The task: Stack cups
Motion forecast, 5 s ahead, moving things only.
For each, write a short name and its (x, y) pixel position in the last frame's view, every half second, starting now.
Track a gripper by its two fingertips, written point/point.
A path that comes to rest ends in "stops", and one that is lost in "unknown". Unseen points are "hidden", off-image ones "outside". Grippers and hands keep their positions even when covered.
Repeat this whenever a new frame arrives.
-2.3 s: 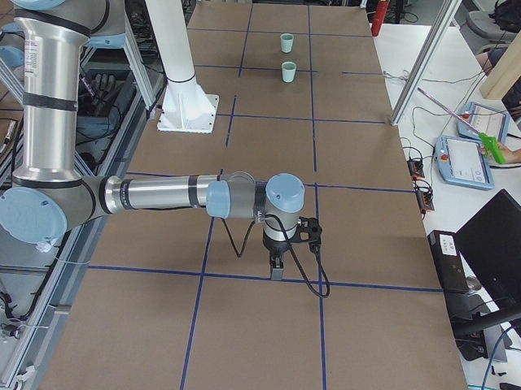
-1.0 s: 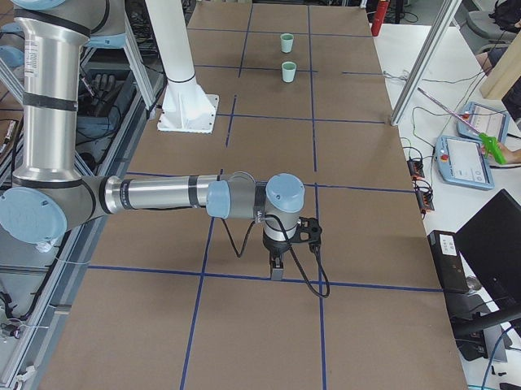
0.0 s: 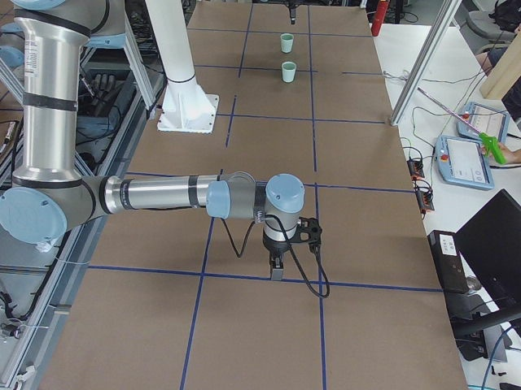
mint green cup: (287, 43) (287, 43) (287, 43) (287, 43) (290, 41) (294, 38) (294, 45) (292, 54) (291, 57) (291, 58) (290, 64)
right gripper: (293, 24)/(292, 19) (290, 33)/(289, 28) (288, 37)/(286, 33) (286, 39)/(285, 36) (289, 36)/(288, 34) (292, 33)/(291, 31) (292, 39)/(290, 37) (290, 49)/(288, 47) stops

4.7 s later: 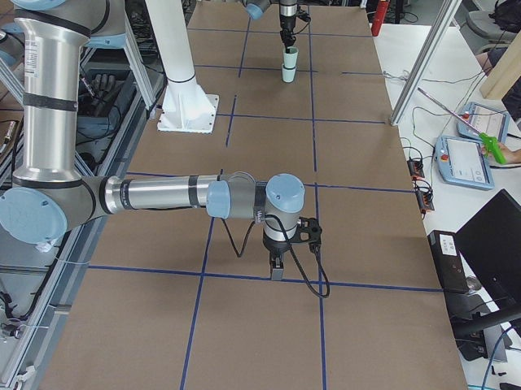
mint green cup: (291, 58) (289, 68) stops
right gripper: (288, 53)/(287, 50) (290, 54)/(284, 49) (293, 35)/(288, 30) (295, 13)/(292, 9) outside outside outside outside outside outside outside

